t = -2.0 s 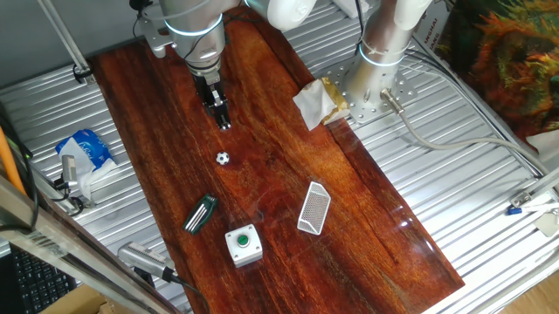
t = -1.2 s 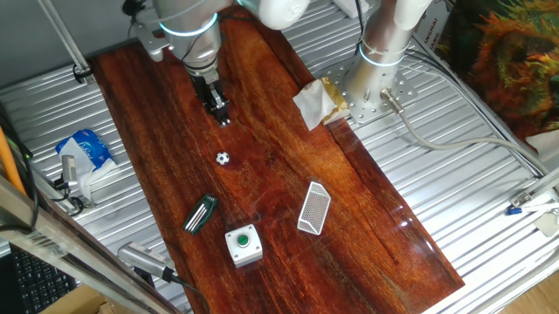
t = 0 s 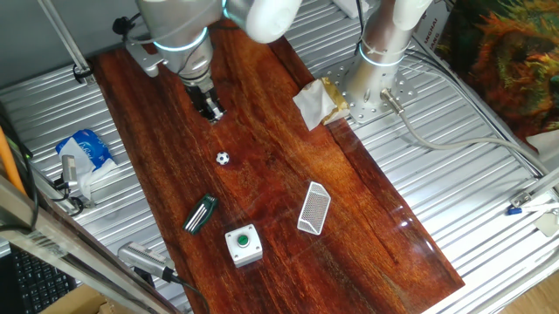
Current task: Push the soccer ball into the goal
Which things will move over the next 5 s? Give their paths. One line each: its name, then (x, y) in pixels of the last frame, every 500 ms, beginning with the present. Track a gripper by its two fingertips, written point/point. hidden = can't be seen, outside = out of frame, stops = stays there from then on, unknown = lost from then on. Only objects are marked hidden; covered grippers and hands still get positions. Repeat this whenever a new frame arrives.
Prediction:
gripper: (210, 121)/(210, 121) (209, 119)/(209, 119) (208, 119)/(208, 119) (208, 118)/(208, 118) (208, 118)/(208, 118) (208, 119)/(208, 119) (207, 119)/(207, 119) (209, 118)/(209, 118) (208, 119)/(208, 119) (207, 119)/(207, 119) (199, 125)/(199, 125)

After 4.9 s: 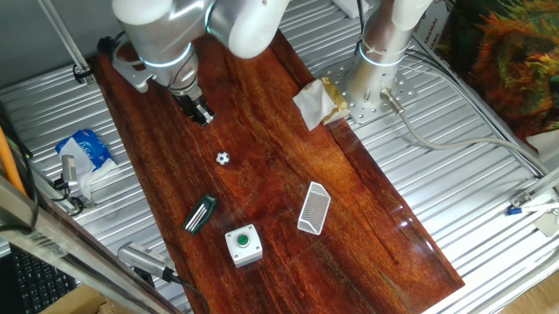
small black and white soccer ball: (223, 158) (223, 158) (223, 158) (223, 158) (223, 158) (223, 159) (223, 160) (225, 161) (232, 163) (238, 163) (237, 158)
gripper: (201, 124)/(201, 124) (197, 133)/(197, 133) (203, 142)/(203, 142) (206, 144)/(206, 144) (206, 148)/(206, 148) (208, 150)/(208, 150) (214, 154)/(214, 154) (216, 155)/(215, 154) (220, 159)/(212, 150) (225, 164)/(207, 146) (226, 161)/(205, 139)

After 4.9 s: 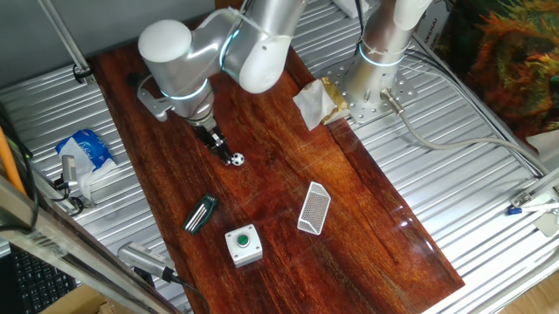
gripper: (226, 162)/(205, 140) (226, 161)/(204, 138) (225, 156)/(208, 140) (217, 140)/(213, 137) (216, 139)/(216, 139) (220, 143)/(220, 143) (223, 148)/(223, 148) stops

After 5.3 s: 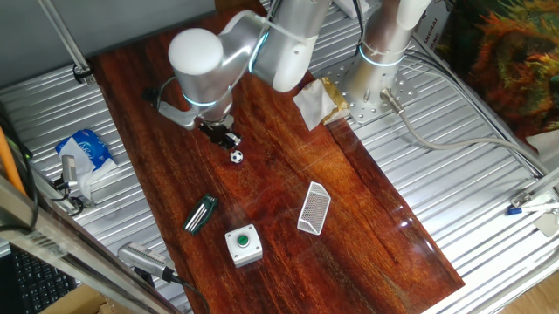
small black and white soccer ball: (237, 156) (237, 156) (237, 156) (237, 156) (238, 158) (245, 167) (253, 173) (252, 170) (253, 176) stops
gripper: (223, 147)/(223, 147) (222, 149)/(222, 149) (223, 148)/(223, 148) (228, 148)/(228, 148) (230, 150)/(230, 150) (235, 168)/(235, 168) (239, 172)/(239, 172) (238, 171)/(238, 171) (238, 159)/(238, 159) (238, 160)/(238, 160) (238, 165)/(238, 165)

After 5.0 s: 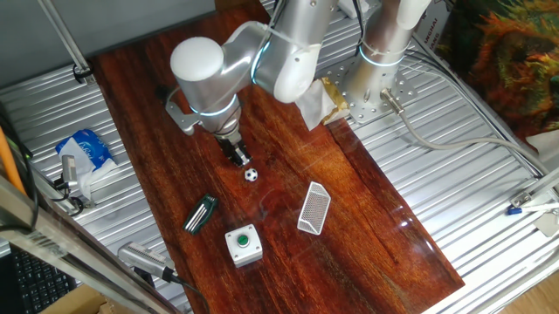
small black and white soccer ball: (251, 174) (251, 176) (256, 177) (264, 176) (259, 163) hidden (238, 149) (235, 148) stops
gripper: (238, 165)/(238, 165) (239, 168)/(239, 168) (247, 178)/(247, 178) (256, 189)/(256, 189) (255, 182)/(255, 182) (252, 172)/(252, 172) (248, 158)/(248, 158) (239, 153)/(239, 153) (230, 145)/(230, 145) (224, 142)/(224, 142) (225, 143)/(225, 143)

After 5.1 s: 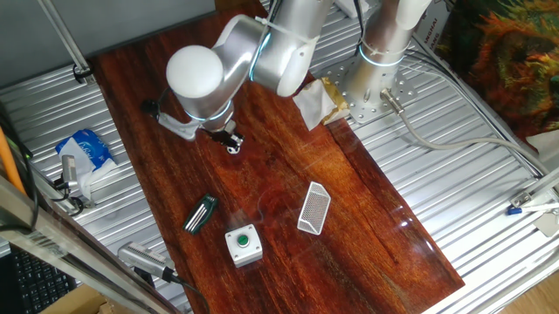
gripper: (225, 143)/(225, 143) (225, 145)/(225, 145) (225, 144)/(225, 144) (226, 136)/(226, 136) (225, 135)/(225, 135) (225, 136)/(225, 136) (224, 136)/(224, 136) (224, 127)/(224, 127) (225, 127)/(225, 127) (228, 134)/(228, 134) (231, 144)/(231, 144)

